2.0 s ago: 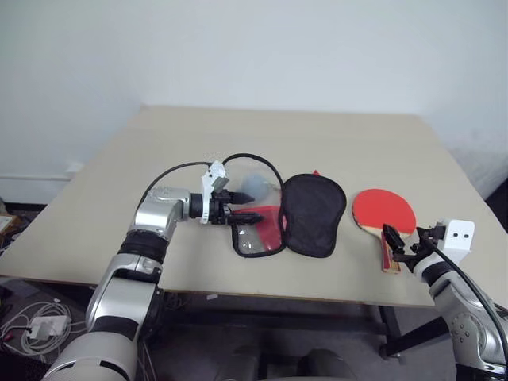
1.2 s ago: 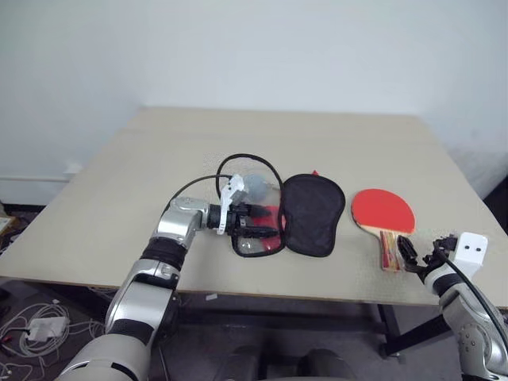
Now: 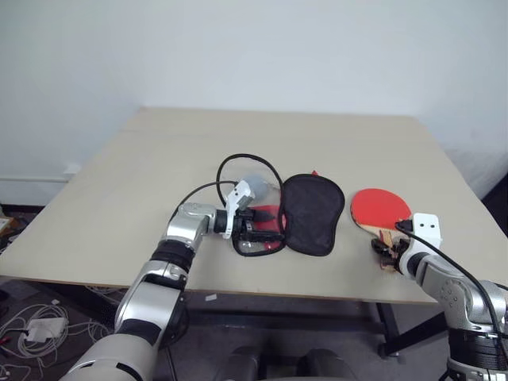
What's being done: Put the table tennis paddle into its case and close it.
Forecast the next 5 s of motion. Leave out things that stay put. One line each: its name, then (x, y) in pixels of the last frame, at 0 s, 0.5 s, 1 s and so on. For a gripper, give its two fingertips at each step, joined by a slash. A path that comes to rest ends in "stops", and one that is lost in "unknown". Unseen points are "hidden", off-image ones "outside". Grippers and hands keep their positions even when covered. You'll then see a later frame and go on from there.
red table tennis paddle: (384, 222) (373, 200) (361, 178) (339, 172) (323, 176) (306, 179) (302, 191) (302, 192) (300, 201) stops
red and black paddle case: (283, 208) (283, 207) (283, 207) (280, 207) (274, 207) stops
blue and white plush zipper charm: (256, 187) (256, 187) (256, 186) (252, 186) (247, 186) stops
left gripper: (284, 237)/(275, 217) (274, 226)/(266, 205) (265, 215)/(257, 193) (263, 216)/(257, 193) (267, 219)/(261, 197) (270, 222)/(264, 200) (270, 223)/(264, 201) (271, 224)/(265, 202) (271, 226)/(266, 204) (265, 215)/(259, 194) (256, 204)/(248, 183)
right gripper: (372, 240)/(398, 239) (364, 221)/(383, 219) (356, 202)/(369, 200) (335, 195)/(346, 193) (320, 195)/(331, 193) (305, 195)/(316, 194) (301, 204)/(312, 202) (301, 204)/(312, 202) (290, 205)/(314, 202) (305, 200)/(331, 199) (324, 221)/(345, 220)

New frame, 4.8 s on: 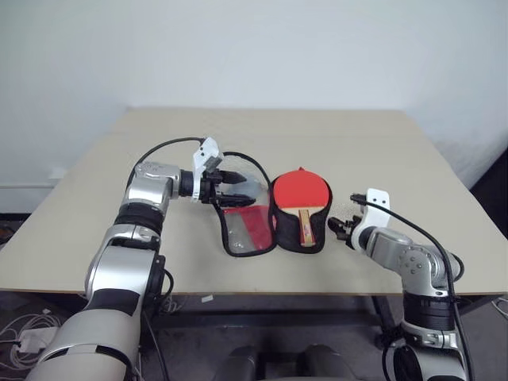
red table tennis paddle: (301, 201) (301, 201) (302, 201) (305, 202) (308, 203) (317, 207) (328, 215) (333, 218) stops
red and black paddle case: (271, 206) (271, 206) (273, 206) (275, 208) (279, 210) (288, 217) (298, 225) (302, 228) (302, 228) (310, 225) (334, 220)
blue and white plush zipper charm: (246, 187) (246, 187) (247, 187) (249, 187) (252, 187) (257, 187) (262, 191) (264, 192) (264, 192) (269, 191) (271, 193)
left gripper: (256, 200)/(248, 179) (256, 209)/(248, 188) (256, 210)/(248, 190) (256, 211)/(248, 191) (256, 212)/(247, 191) (256, 213)/(247, 192) (256, 214)/(247, 193) (246, 211)/(239, 195) (231, 212)/(228, 204) (272, 234)/(269, 225) (326, 239)/(325, 233)
right gripper: (329, 219)/(353, 217) (316, 225)/(333, 225) (311, 222)/(324, 224) (314, 224)/(324, 226) (323, 229)/(329, 232) (338, 235)/(342, 237) (352, 244)/(357, 246) (366, 227)/(381, 230) (372, 192)/(400, 197) (367, 181)/(395, 186) (410, 132)/(433, 146)

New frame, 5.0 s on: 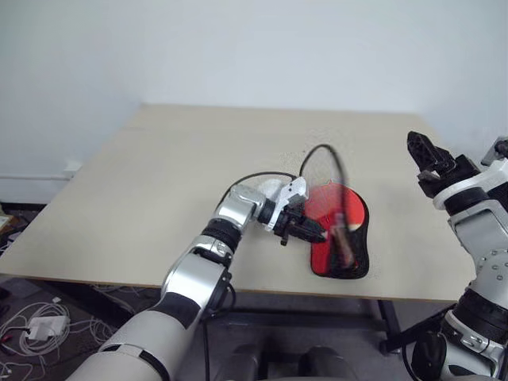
red table tennis paddle: (334, 218) (334, 218) (334, 218) (334, 218) (334, 218) (336, 221) (334, 222) (334, 231) (338, 250) (338, 259) (331, 255)
red and black paddle case: (334, 220) (334, 224) (334, 228) (334, 229) (335, 229) (336, 231) (334, 233) (333, 242) (337, 262) (337, 271) (330, 267)
blue and white plush zipper charm: (271, 193) (270, 193) (269, 193) (270, 193) (271, 194) (273, 194) (272, 194) (274, 197) (279, 206) (281, 212) (280, 211)
left gripper: (326, 239)/(325, 233) (326, 239)/(323, 235) (326, 238)/(320, 238) (326, 238)/(307, 244) (325, 239)/(305, 248) (327, 246)/(310, 253) (321, 251)/(311, 256) (317, 266)/(312, 268) (319, 291)/(313, 291) (319, 298)/(313, 299) (315, 289)/(308, 292)
right gripper: (410, 132)/(433, 146) (401, 145)/(425, 158) (392, 158)/(417, 170) (375, 182)/(402, 186) (353, 214)/(383, 206) (354, 215)/(384, 207) (360, 215)/(390, 209) (362, 214)/(393, 209) (362, 212)/(392, 206) (360, 210)/(390, 205) (356, 210)/(387, 204)

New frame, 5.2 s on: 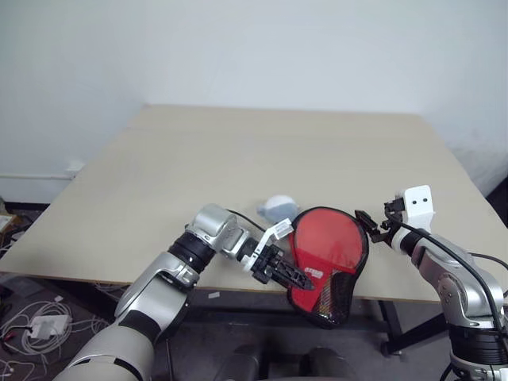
blue and white plush zipper charm: (280, 210) (282, 210) (280, 208) (285, 205) (292, 200) (301, 191) (310, 183) (317, 179) (327, 179) (337, 187) (339, 198)
left gripper: (314, 287)/(306, 290) (264, 271)/(260, 271) (283, 221)/(273, 211) (290, 212)/(279, 199) (295, 215)/(287, 199) (301, 211)/(299, 195) (308, 207)/(310, 190) (313, 206)/(317, 187) (320, 210)/(327, 189) (323, 215)/(332, 193) (325, 215)/(330, 192)
right gripper: (355, 210)/(385, 204) (329, 217)/(357, 208) (317, 231)/(343, 222) (313, 233)/(338, 225) (314, 233)/(337, 225) (314, 234)/(337, 225) (315, 235)/(337, 225) (316, 237)/(337, 226) (317, 238)/(338, 228) (321, 239)/(342, 228) (329, 239)/(350, 226)

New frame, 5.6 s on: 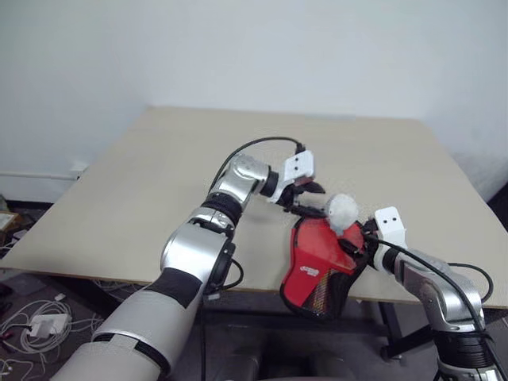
red table tennis paddle: (326, 254) (326, 254) (326, 254) (326, 254) (326, 254) (327, 254) (329, 254) (335, 256) stops
red and black paddle case: (325, 264) (325, 265) (325, 266) (325, 266) (325, 266) (325, 266) (327, 266) (333, 267) stops
blue and white plush zipper charm: (341, 212) (341, 211) (342, 209) (343, 206) (344, 200) (352, 194) (392, 209) (419, 243) (415, 288) (372, 338) (351, 350)
left gripper: (327, 214)/(326, 192) (325, 238)/(327, 216) (332, 249)/(334, 228) (335, 253)/(336, 232) (334, 252)/(335, 231) stops
right gripper: (338, 239)/(359, 225) (338, 225)/(359, 216) (333, 213)/(355, 207) (333, 209)/(353, 201) (336, 207)/(349, 195) (341, 200)/(354, 189) (386, 217)/(395, 205) (418, 250)/(426, 238) (414, 291)/(428, 279) (373, 346)/(385, 326) (353, 361)/(365, 338)

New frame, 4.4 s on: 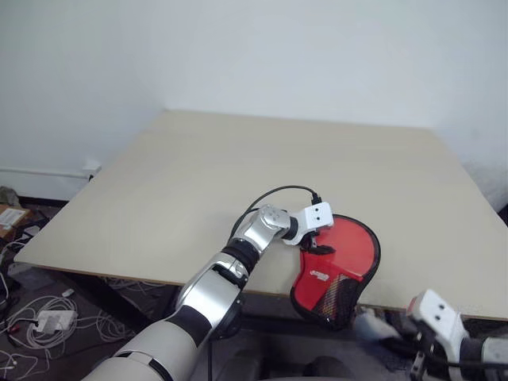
red table tennis paddle: (338, 259) (337, 259) (337, 259) (337, 259) (337, 259) (335, 257) (337, 243) (370, 206) (369, 209) (365, 214) (361, 220)
red and black paddle case: (336, 270) (334, 271) (334, 271) (334, 271) (336, 271) (335, 269) (336, 253) (367, 213) (365, 215) (362, 220) (358, 225)
blue and white plush zipper charm: (378, 334) (351, 352) (347, 348) (329, 369) (326, 364) (327, 354) (330, 336) (352, 313) (359, 304) stops
left gripper: (336, 251)/(333, 229) (334, 251)/(332, 229) (333, 249)/(331, 228) (328, 251)/(326, 230) (307, 257)/(306, 235) (294, 248)/(290, 228) (293, 249)/(290, 229) (294, 252)/(291, 232) (285, 245)/(280, 226) (273, 234)/(266, 217) (261, 224)/(252, 208)
right gripper: (378, 341)/(390, 321) (356, 365)/(367, 346) (347, 324)/(364, 296) (359, 227)/(382, 228) (361, 235)/(371, 245) (365, 236)/(370, 243) (373, 210)/(376, 219) (410, 172)/(408, 182) (401, 181)/(408, 186) (387, 194)/(406, 195) (374, 208)/(403, 204)

